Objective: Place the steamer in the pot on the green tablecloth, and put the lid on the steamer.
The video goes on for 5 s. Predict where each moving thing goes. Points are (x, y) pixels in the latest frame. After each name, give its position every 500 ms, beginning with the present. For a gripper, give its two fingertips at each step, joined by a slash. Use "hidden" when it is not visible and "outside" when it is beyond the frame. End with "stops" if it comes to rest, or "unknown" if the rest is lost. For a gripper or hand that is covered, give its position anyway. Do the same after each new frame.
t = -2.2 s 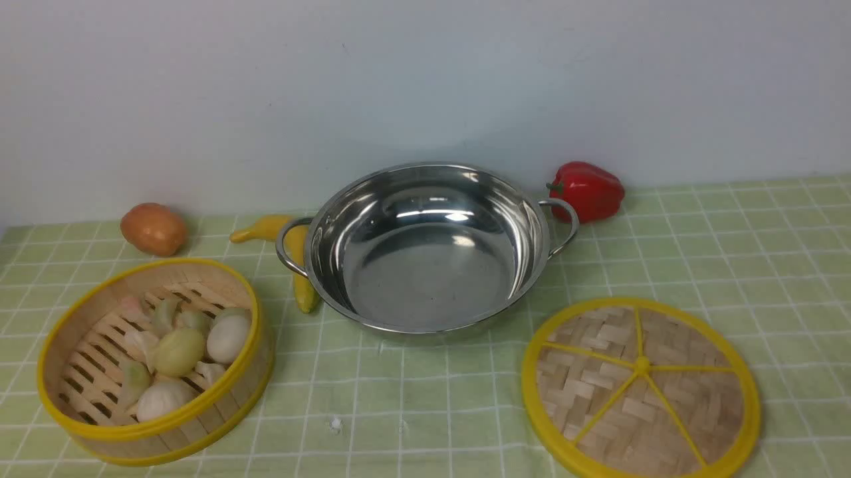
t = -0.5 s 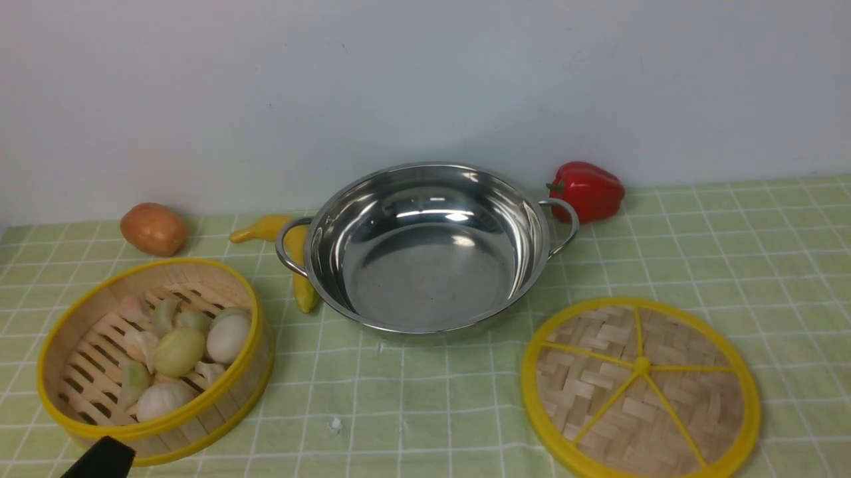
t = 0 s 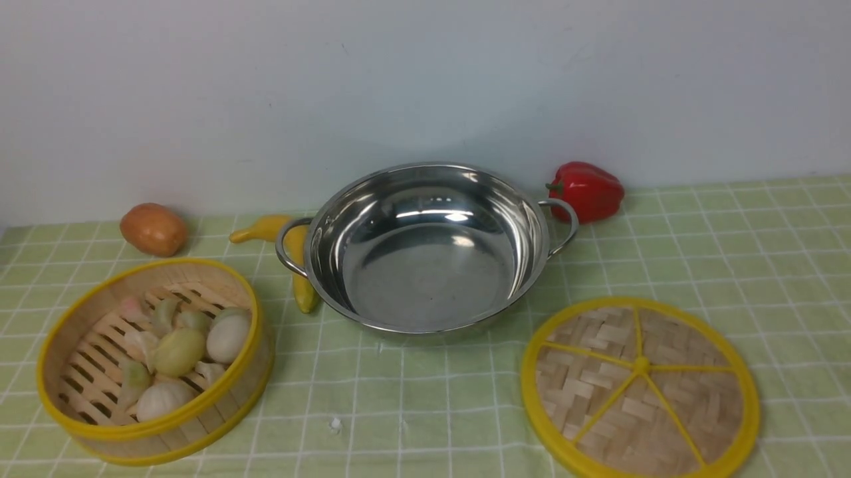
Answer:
bamboo steamer basket with food: (156, 361) (156, 361) (156, 361) (156, 361) (156, 361) (142, 358) (139, 300) (237, 214) (416, 197) (420, 237) (426, 249)
robot's left gripper: outside (131, 202)/(161, 201) (23, 283)/(41, 282) outside/(1, 343) (9, 375)/(46, 368) (50, 383)/(55, 382) outside (211, 147)/(217, 147) (333, 174)/(338, 174) (342, 224)/(346, 224) (350, 240)/(354, 241)
robot's right gripper: outside outside (850, 302)/outside (846, 310)/outside (846, 310)/outside (845, 320)/outside (844, 327)/outside (834, 325)/outside stops

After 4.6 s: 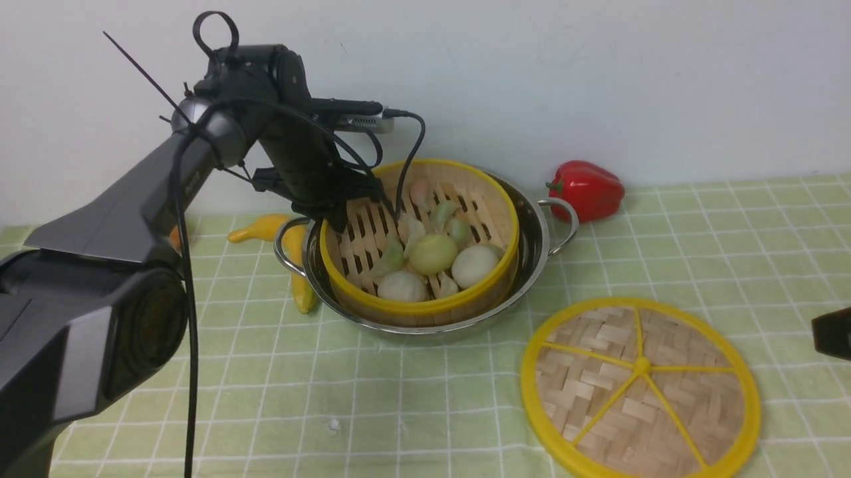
woven lid with yellow rim: (641, 389) (641, 389) (641, 389) (641, 389) (641, 389) (641, 389) (641, 389) (641, 389) (669, 399) (589, 267) (467, 190)
robot's left gripper: (342, 227)/(346, 227) (351, 242)/(355, 242) (336, 221)/(365, 224) (320, 31)/(360, 26) outside (142, 189)/(142, 189) (201, 365)/(201, 365) (202, 371)/(203, 371) (204, 375)/(204, 376) (205, 387)/(205, 387) (196, 388)/(197, 389)
robot's right gripper: (833, 330)/outside (833, 331)/outside (834, 348)/outside (699, 313)/(723, 315) (653, 349)/(679, 343) (656, 312)/(683, 307) (627, 357)/(653, 352) (632, 367)/(657, 361) (651, 382)/(667, 377) (627, 248)/(644, 244) (457, 144)/(472, 141)

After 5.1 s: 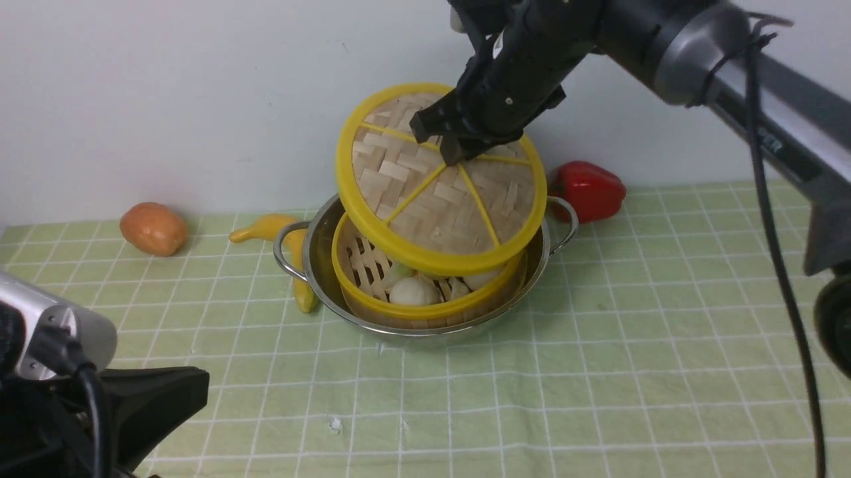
woven lid with yellow rim: (441, 179) (428, 214) (426, 215) (415, 211) (412, 227) (418, 222) (425, 219) (433, 216) (428, 230) (427, 238) (427, 239)
robot's right gripper: (449, 152)/(464, 149) (432, 185)/(445, 182) (424, 183)/(437, 179) (415, 181)/(428, 178) (413, 198)/(425, 194) (416, 193)/(429, 189) (442, 166)/(455, 161) (434, 184)/(446, 180) (418, 202)/(431, 197) (417, 203)/(429, 198) (415, 210)/(427, 205)

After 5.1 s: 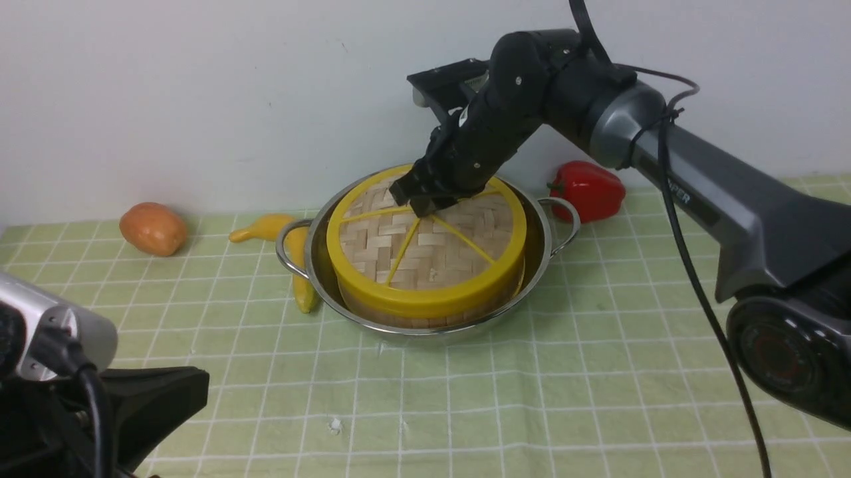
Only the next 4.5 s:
robot's left gripper: (194, 388)/(197, 389) (191, 378)/(197, 381) (137, 246)/(149, 249) (145, 262)/(159, 266) (143, 262)/(161, 267) (141, 261)/(163, 267) (139, 261)/(165, 268) (137, 260)/(168, 268) (22, 369)/(64, 380) outside
robot's right gripper: (415, 210)/(427, 206) (399, 139)/(438, 128) outside (739, 268)/(739, 268) (740, 295)/(743, 294) outside outside outside stops

